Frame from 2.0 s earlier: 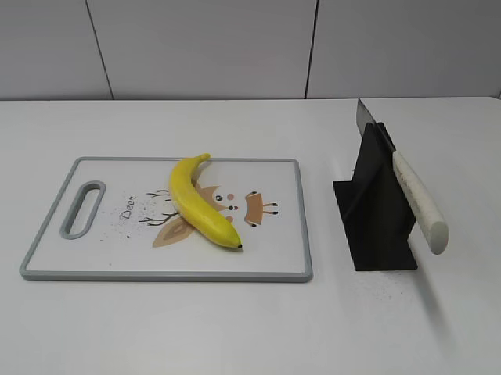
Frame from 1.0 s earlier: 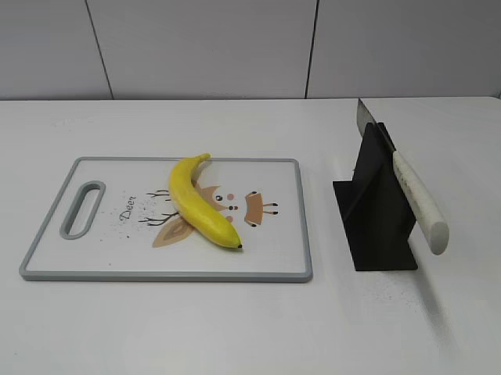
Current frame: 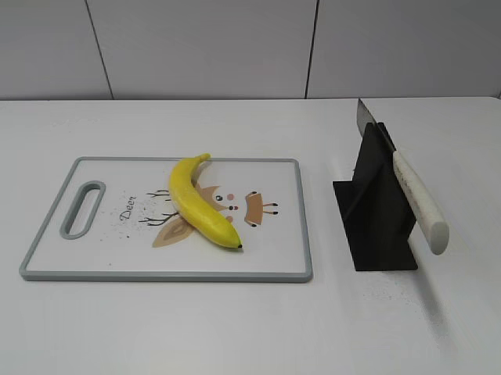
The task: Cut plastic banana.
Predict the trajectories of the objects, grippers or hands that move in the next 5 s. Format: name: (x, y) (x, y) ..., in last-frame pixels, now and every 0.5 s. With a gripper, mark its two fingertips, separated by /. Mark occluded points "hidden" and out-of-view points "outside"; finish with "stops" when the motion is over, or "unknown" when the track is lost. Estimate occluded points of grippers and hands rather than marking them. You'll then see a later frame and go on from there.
white-handled knife: (399, 170) (399, 170) (399, 170) (399, 170) (399, 170) (400, 170) (403, 167) (409, 155) (415, 144) (394, 72) (304, 95)
robot's right gripper: outside outside outside (426, 162)/(487, 156) (397, 213)/(445, 207) (395, 224)/(432, 220) (401, 221)/(419, 220) (405, 204)/(424, 204) (419, 172)/(438, 172) (425, 98)/(440, 91) (376, 115)/(378, 102)

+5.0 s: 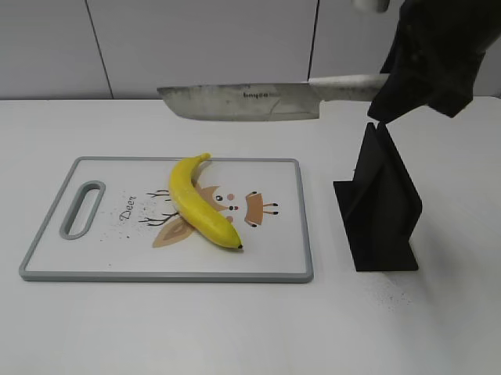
white-handled knife: (296, 98) (250, 122) (221, 117) (216, 122) (212, 126) (213, 139) (216, 156) (219, 174) (221, 182) stops
robot's left gripper: outside outside (95, 54)/(98, 102) (133, 108)/(132, 137) (136, 127)/(136, 127) (145, 161)/(145, 162) (146, 176)/(146, 177) (155, 199)/(155, 199) stops
robot's right gripper: (374, 120)/(374, 106) (323, 127)/(321, 116) (287, 127)/(284, 117) (279, 124)/(277, 114) (275, 131)/(273, 121) (288, 159)/(288, 149) (284, 172)/(284, 161) (286, 188)/(286, 178) (287, 194)/(288, 184) stops

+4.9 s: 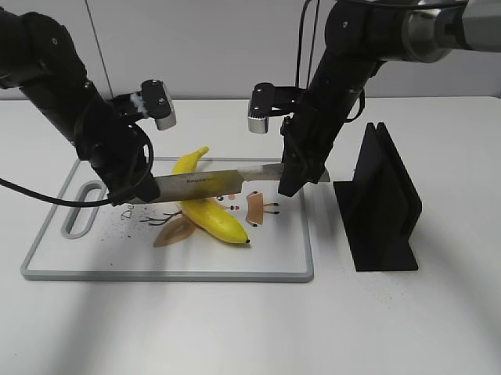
white-handled knife: (221, 182) (222, 179) (222, 160) (230, 147) (241, 128) (258, 94) (275, 59) (310, 60) (354, 77) (397, 94) (422, 126)
robot's left gripper: (157, 199)/(157, 200) (158, 196)/(158, 196) (153, 174)/(153, 174) (146, 156)/(148, 179) (136, 96)/(143, 137) (80, 7)/(113, 44) outside outside outside outside outside
robot's right gripper: (287, 194)/(288, 184) (288, 180)/(288, 170) (289, 162)/(288, 152) (294, 155)/(294, 145) (298, 143)/(299, 135) (304, 112)/(305, 103) (308, 82)/(316, 76) (333, 82)/(346, 79) (372, 93)/(386, 91) (413, 123)/(429, 122) (433, 159)/(450, 160)

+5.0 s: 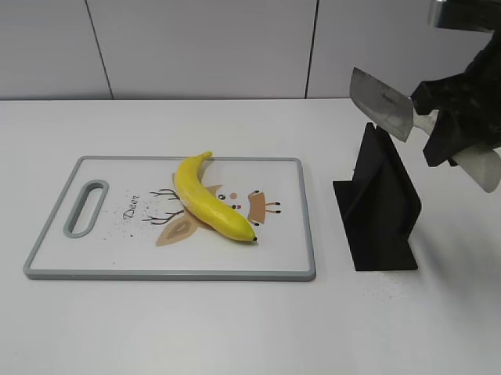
white-handled knife: (420, 127) (435, 116) (438, 120) (424, 122) (426, 123) (424, 144) (423, 134) (419, 137) (414, 159) (410, 179) (407, 187)
robot's right gripper: (433, 160)/(450, 160) (447, 149)/(465, 150) (451, 154)/(469, 155) (431, 157)/(449, 157) (430, 159)/(449, 159) (426, 189)/(444, 189) (428, 172)/(446, 172) (423, 173)/(441, 172) (416, 208)/(434, 208) (390, 200)/(432, 201) (395, 178)/(448, 175)

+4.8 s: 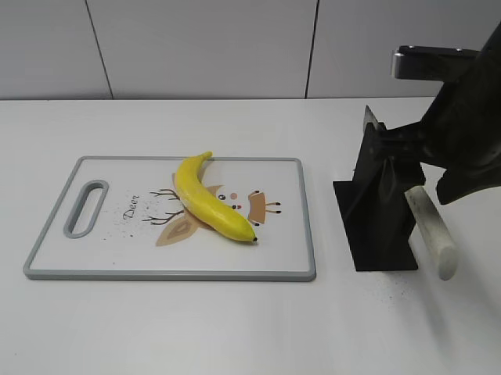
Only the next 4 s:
robot's right gripper: (384, 199)/(437, 200) (432, 163)/(486, 149) outside outside outside outside stops

